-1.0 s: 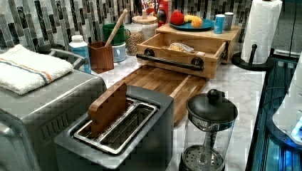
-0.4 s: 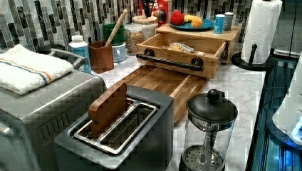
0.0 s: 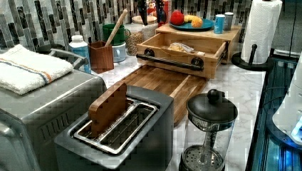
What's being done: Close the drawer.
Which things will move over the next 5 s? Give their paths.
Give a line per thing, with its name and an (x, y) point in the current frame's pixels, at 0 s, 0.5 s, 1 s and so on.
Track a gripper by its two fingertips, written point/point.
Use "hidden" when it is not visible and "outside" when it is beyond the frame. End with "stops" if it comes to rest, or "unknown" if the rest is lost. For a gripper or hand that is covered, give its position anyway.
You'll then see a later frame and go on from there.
wooden drawer with black handle: (181, 54) (181, 54) (181, 54) (181, 54) (181, 54) (181, 54) (183, 53) (186, 50) (191, 46) (194, 43) (195, 43)
black robot gripper: (145, 25)/(159, 21) (141, 33)/(152, 29) (142, 45)/(148, 42) (145, 59)/(148, 57) (155, 76)/(157, 74) (166, 79)/(167, 77) (170, 69)/(172, 67) (171, 65)/(172, 63) (170, 60)/(171, 59) (176, 54)/(177, 53) (177, 53)/(178, 51)

